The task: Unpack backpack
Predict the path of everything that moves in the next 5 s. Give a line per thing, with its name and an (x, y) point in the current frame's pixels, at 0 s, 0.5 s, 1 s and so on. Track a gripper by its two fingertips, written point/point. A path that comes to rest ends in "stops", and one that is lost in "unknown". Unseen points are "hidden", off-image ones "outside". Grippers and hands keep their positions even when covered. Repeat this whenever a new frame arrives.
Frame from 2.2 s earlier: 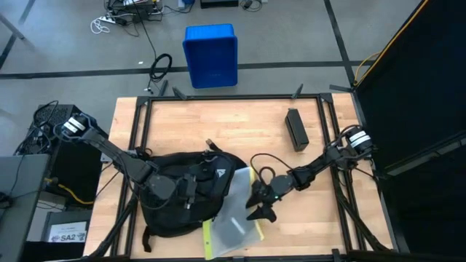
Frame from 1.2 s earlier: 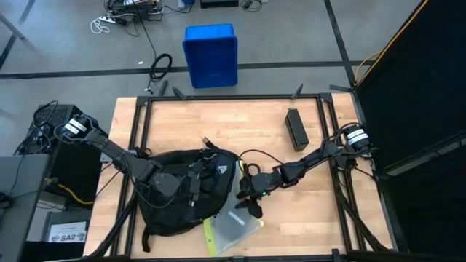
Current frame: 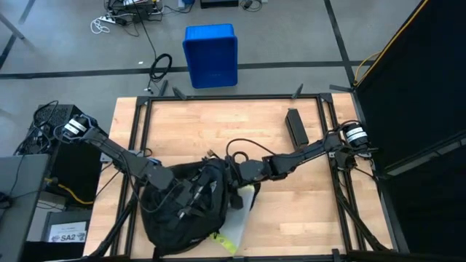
black backpack: (191, 205) (194, 205) (217, 192) (227, 186) (227, 185) (227, 184) (227, 184) (226, 178) (223, 162) (213, 153) (214, 150)
translucent folder with yellow edges: (218, 211) (226, 216) (235, 221) (238, 217) (239, 212) (240, 210) (237, 205) (229, 189) (223, 162) (216, 154) (214, 148)
robot's left gripper: (213, 219)/(213, 219) (214, 217)/(214, 217) (214, 216)/(214, 216) (219, 206)/(219, 206) (220, 202)/(220, 202) (220, 202)/(220, 202) (220, 202)/(220, 202) (220, 193)/(220, 193) (197, 143)/(197, 143) (193, 132)/(193, 132) (189, 127)/(189, 127)
robot's right gripper: (212, 186)/(212, 186) (220, 194)/(218, 180) (250, 211)/(246, 197) (270, 235)/(265, 219) (279, 238)/(275, 224) (273, 238)/(268, 225) (267, 220)/(267, 219) (263, 205)/(263, 205) (263, 160)/(263, 159) (251, 157)/(251, 157) (242, 138)/(242, 138)

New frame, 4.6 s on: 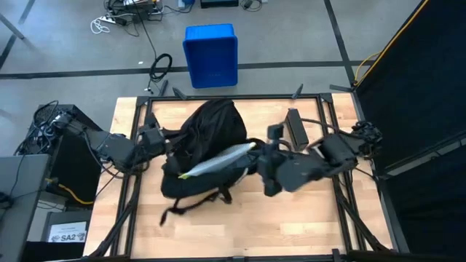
black backpack: (211, 151) (215, 149) (216, 158) (217, 165) (219, 166) stops
translucent folder with yellow edges: (215, 153) (214, 147) (216, 158) (217, 168) (217, 169) stops
black rectangular box: (296, 130) (296, 130) (296, 130) (296, 130) (296, 130) (296, 130) (296, 130) (296, 130) (292, 130) (283, 146) (262, 175)
robot's left gripper: (193, 130)/(193, 130) (187, 126)/(187, 126) (196, 142)/(196, 142) (203, 165)/(203, 165) (204, 167)/(204, 167) (205, 167)/(205, 167) (205, 167)/(205, 167) (205, 167)/(205, 167) (205, 167)/(205, 167) (205, 167)/(205, 167) (205, 162)/(205, 162)
robot's right gripper: (249, 154)/(249, 154) (243, 139)/(243, 139) (243, 183)/(243, 183) (249, 209)/(249, 207) (253, 211)/(251, 197) (282, 148)/(290, 140) (298, 136)/(309, 129) (293, 137)/(305, 129) (292, 142)/(297, 139) (282, 145)/(286, 141) (268, 196)/(268, 191)

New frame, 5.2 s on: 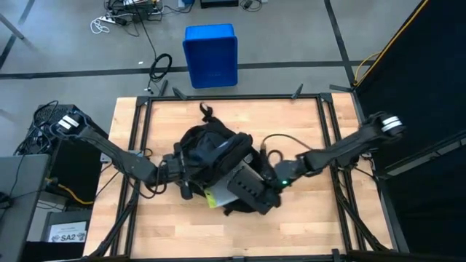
black backpack: (222, 167) (222, 166) (222, 170) (222, 174) (221, 175) (220, 176) (219, 176) (217, 177) (216, 177) (216, 177) (221, 170)
translucent folder with yellow edges: (221, 170) (224, 171) (225, 176) (224, 180) (222, 181) (221, 182) (220, 183) (218, 184) (218, 185) (218, 185) (222, 177)
black rectangular box: (250, 188) (239, 177) (238, 182) (240, 188) (240, 189) (239, 189) hidden hidden hidden hidden hidden
robot's left gripper: (208, 165)/(208, 165) (213, 185)/(213, 185) (213, 188)/(213, 188) (214, 188)/(214, 188) (214, 187)/(214, 187) (212, 186)/(212, 186) (214, 182)/(213, 186) (214, 174)/(214, 191) (200, 208)/(193, 223) (195, 210)/(194, 218) (201, 189)/(201, 196)
robot's right gripper: (256, 201)/(257, 196) (235, 183)/(236, 181) (234, 180)/(237, 172) (240, 173)/(242, 165) (247, 180)/(250, 171) (245, 179)/(246, 166) (230, 197)/(230, 182) (225, 198)/(224, 183) (231, 190)/(232, 179) (226, 185)/(228, 175) (227, 186)/(228, 176)

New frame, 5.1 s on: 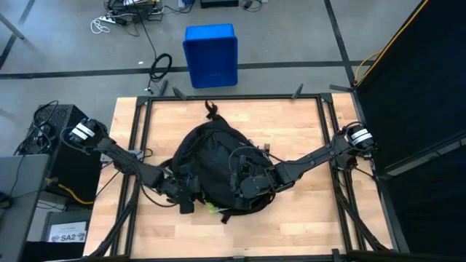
black backpack: (223, 169) (226, 167) (225, 165) (227, 160) (228, 158) (229, 160) (231, 161) (240, 163) (249, 169) (250, 167) (251, 164)
translucent folder with yellow edges: (224, 175) (226, 173) (225, 171) (227, 166) (228, 163) (229, 165) (231, 166) (240, 169) (249, 175) (250, 172) (251, 170)
black rectangular box: hidden hidden hidden hidden hidden hidden hidden (256, 194) (264, 201) (269, 196) (270, 194)
robot's left gripper: (201, 187)/(202, 194) (206, 191)/(206, 195) (204, 189)/(204, 189) (208, 196)/(208, 197) (200, 176)/(200, 177) (199, 171)/(199, 173) (204, 172)/(205, 178) (214, 174)/(215, 181) (220, 183)/(220, 185) (219, 192)/(219, 192) (216, 200)/(216, 200)
robot's right gripper: (227, 186)/(228, 176) (227, 186)/(228, 176) (230, 186)/(231, 177) (233, 173)/(235, 166) (233, 180)/(235, 173) (233, 183)/(234, 175) (232, 184)/(233, 177) (231, 183)/(232, 176) (233, 179)/(235, 174) (236, 175)/(236, 172) (236, 175)/(237, 172)

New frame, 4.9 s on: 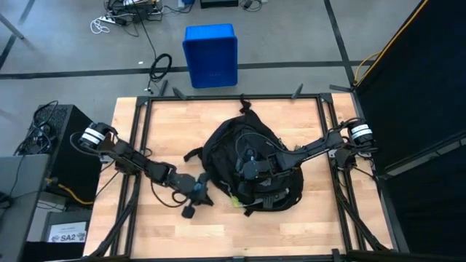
robot's left gripper: (214, 205)/(214, 205) (222, 185)/(221, 191) (225, 179)/(225, 187) (228, 180)/(227, 188) (227, 188)/(227, 188) (223, 197)/(223, 197) (226, 196)/(226, 196) (227, 197)/(227, 197) (227, 196)/(227, 196) (219, 184)/(217, 193) (221, 182)/(219, 191)
robot's right gripper: (236, 174)/(237, 171) (236, 176)/(237, 174) (236, 177)/(236, 175) (236, 177)/(236, 176) (236, 177)/(236, 175) (236, 180)/(236, 178) (229, 200)/(228, 196) (224, 199)/(225, 189) (223, 196)/(223, 195) (223, 197)/(223, 197) (223, 199)/(223, 199)

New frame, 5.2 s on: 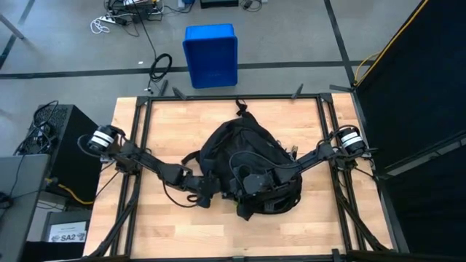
black backpack: (249, 166) (254, 170) (258, 180) (256, 182) (253, 181) (249, 182) (248, 181) (247, 177) (242, 170) (231, 165) (224, 161)
robot's left gripper: (222, 177)/(220, 187) (222, 176)/(222, 177) (222, 170)/(222, 170) (218, 165)/(218, 165) (212, 158)/(212, 158) (214, 174)/(213, 183) (225, 194)/(222, 210) (227, 188)/(227, 199) (220, 178)/(220, 178) (208, 168)/(208, 168) (206, 170)/(207, 179)
robot's right gripper: (223, 199)/(223, 199) (222, 208)/(222, 208) (229, 228)/(229, 228) (239, 238)/(239, 238) (238, 236)/(238, 236) (233, 227)/(233, 227) (229, 219)/(229, 219) (226, 216)/(226, 216) (240, 239)/(240, 239) (264, 219)/(264, 219) (259, 211)/(259, 211)

